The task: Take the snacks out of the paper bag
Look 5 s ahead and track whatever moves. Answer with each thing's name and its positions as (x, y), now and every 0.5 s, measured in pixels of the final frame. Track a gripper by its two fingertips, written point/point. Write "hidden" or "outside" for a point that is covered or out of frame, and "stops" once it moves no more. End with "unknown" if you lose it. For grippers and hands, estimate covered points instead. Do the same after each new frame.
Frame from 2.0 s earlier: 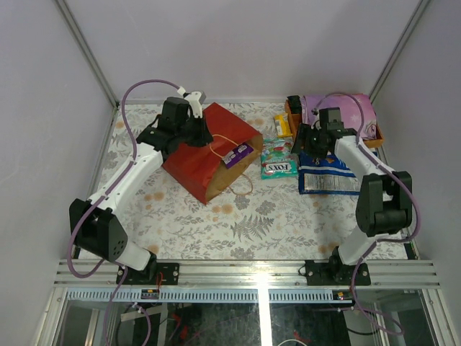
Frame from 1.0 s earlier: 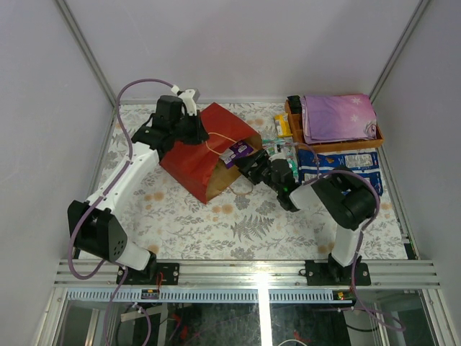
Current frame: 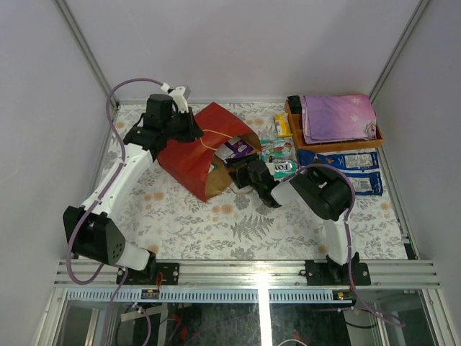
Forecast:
red paper bag: (209, 152) (208, 151) (205, 151) (188, 154) (176, 156) stops
purple snack packet: (231, 149) (231, 149) (227, 151) (204, 164) (192, 201) (223, 210) (249, 130) (237, 121) (244, 120) (251, 123) (252, 122)
green snack packet: (205, 161) (204, 161) (199, 162) (174, 162) (158, 162) stops
robot's left gripper: (202, 133)/(202, 133) (201, 132)/(201, 132) (198, 131)/(198, 131) (174, 126)/(174, 126) (164, 134)/(164, 134) (163, 134)/(163, 134) (167, 135)/(167, 135) stops
robot's right gripper: (228, 159)/(231, 172) (227, 154)/(230, 166) (227, 158)/(227, 158) (193, 171)/(193, 171) (187, 210)/(187, 210) (224, 202)/(224, 202) (246, 115)/(246, 115) (248, 131)/(248, 131) (252, 120)/(252, 120) (263, 114)/(281, 113) (233, 115)/(240, 113)

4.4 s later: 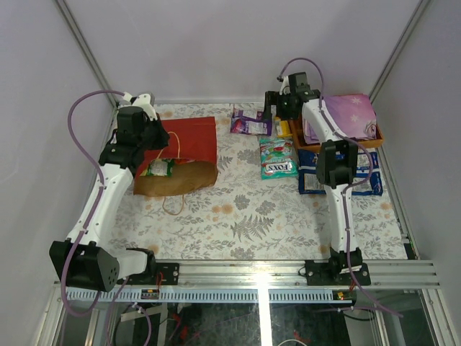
red paper bag: (176, 156) (176, 156) (176, 156) (177, 156) (182, 156) (186, 157) stops
green snack packet: (158, 162) (158, 162) (158, 162) (160, 163) (166, 165) (171, 167) stops
robot's left gripper: (169, 135)/(169, 135) (169, 135)/(169, 135) (169, 136)/(169, 136) (170, 136)/(170, 136) (180, 144)/(180, 144) (200, 151)/(200, 151) (200, 150)/(220, 158) (201, 146)/(220, 155) (195, 145)/(214, 152) (199, 157)/(212, 163) (200, 161)/(200, 161)
robot's right gripper: (262, 118)/(280, 118) (232, 111)/(241, 108) (241, 127)/(245, 126) (242, 123)/(250, 121) (238, 114)/(254, 108) (246, 137)/(261, 132) (249, 148)/(264, 144) (254, 147)/(269, 143) (255, 151)/(270, 148) (255, 153)/(271, 149) (256, 155)/(271, 152)

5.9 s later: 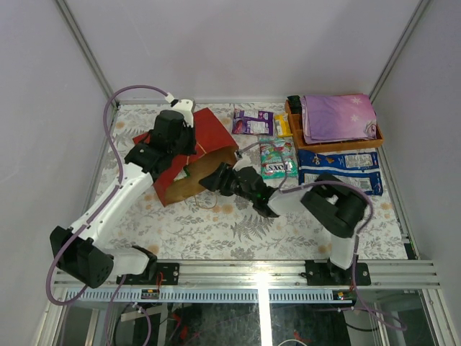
green snack packet: (174, 167) (174, 167) (173, 167) (173, 167) (173, 168) (172, 173) (180, 187) (187, 202) (222, 200) (250, 187) (246, 167)
purple snack packet: hidden hidden (189, 151) (189, 151) (188, 151) (186, 151) (183, 151) (180, 151) stops
robot's left gripper: (195, 141)/(195, 141) (193, 138)/(193, 138) (191, 137)/(191, 137) (192, 138)/(192, 138) (182, 136)/(182, 136) (178, 135)/(178, 135) (182, 137)/(182, 137) (179, 137)/(179, 137) stops
robot's right gripper: (200, 181)/(210, 184) (184, 175)/(191, 183) (176, 179)/(183, 188) (169, 183)/(170, 185) (183, 189)/(183, 189) (172, 178)/(182, 188) (171, 172)/(173, 175) (190, 191)/(190, 191) (217, 220)/(217, 220) (261, 187)/(261, 187) (254, 160)/(254, 160)

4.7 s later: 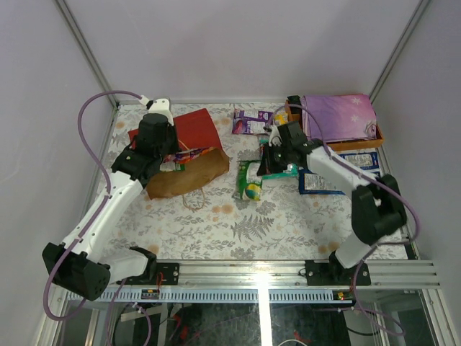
green snack packet: (250, 180) (243, 160) stops
robot's right gripper: (258, 174)/(258, 174) (254, 155)/(254, 155) (255, 149)/(266, 150) (233, 153)/(233, 153) (235, 160)/(235, 160) (231, 153)/(231, 153) (233, 160)/(233, 160) (233, 160)/(233, 160) (238, 152)/(241, 154) (238, 192)/(251, 190) (207, 206)/(222, 205)

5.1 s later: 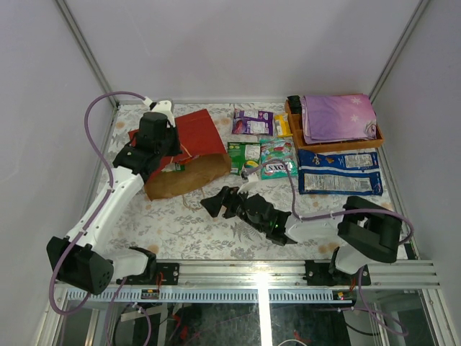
purple snack packet: (179, 151) (179, 151) (181, 152) (180, 152) (177, 153) (176, 153) (176, 153) (176, 153) (178, 157) (186, 172) (201, 188)
robot's right gripper: (202, 200)/(217, 198) (195, 169)/(210, 150) (191, 173)/(197, 154) (194, 188)/(204, 178) (179, 163)/(190, 169) (191, 154)/(199, 165) (192, 150)/(198, 160) (177, 151)/(184, 159) (170, 151)/(174, 158) (179, 160)/(179, 160) (197, 193)/(197, 193)

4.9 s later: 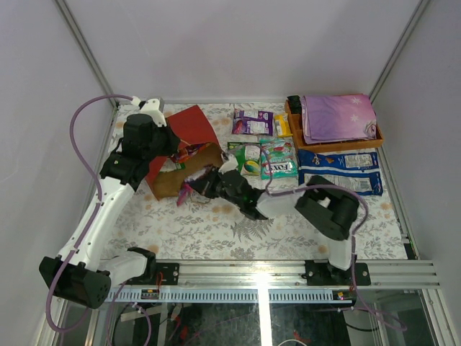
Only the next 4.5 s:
purple snack packet: (193, 185) (252, 210) (264, 210) (267, 206) stops
green snack packet: (169, 159) (169, 159) (169, 159) (169, 159) (169, 159) (169, 159) (169, 159) (169, 159) (169, 159) (171, 171)
robot's right gripper: (191, 184)/(191, 184) (249, 215)/(249, 215) (270, 218)/(270, 218) (272, 211)/(290, 209) (271, 192)/(271, 192) (264, 207)/(264, 207) (181, 175)/(192, 175) (168, 166)/(175, 175) (168, 173)/(173, 181) (173, 171)/(173, 171)

